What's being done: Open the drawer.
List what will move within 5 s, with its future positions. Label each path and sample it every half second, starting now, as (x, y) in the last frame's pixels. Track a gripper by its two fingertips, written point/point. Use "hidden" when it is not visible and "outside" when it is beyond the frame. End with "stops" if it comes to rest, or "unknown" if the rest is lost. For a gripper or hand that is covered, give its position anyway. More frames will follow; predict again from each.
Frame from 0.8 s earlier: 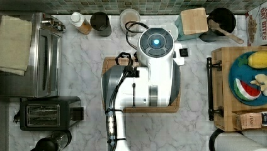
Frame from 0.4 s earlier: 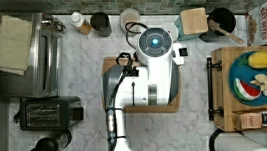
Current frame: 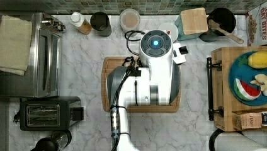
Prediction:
wooden drawer with black handle: (237, 89) (237, 89) (237, 89) (237, 89) (237, 89) (237, 89) (237, 89) (237, 89) (237, 89) (237, 89) (227, 89)
robot gripper: (143, 62)/(163, 56) (163, 70)/(182, 67) (182, 79)/(202, 79) (197, 83)/(216, 85) (198, 83)/(217, 84) (202, 85)/(220, 87) (205, 89)/(222, 91) (203, 90)/(219, 92) (205, 91)/(216, 92) (207, 91)/(213, 92) (197, 90)/(202, 91)

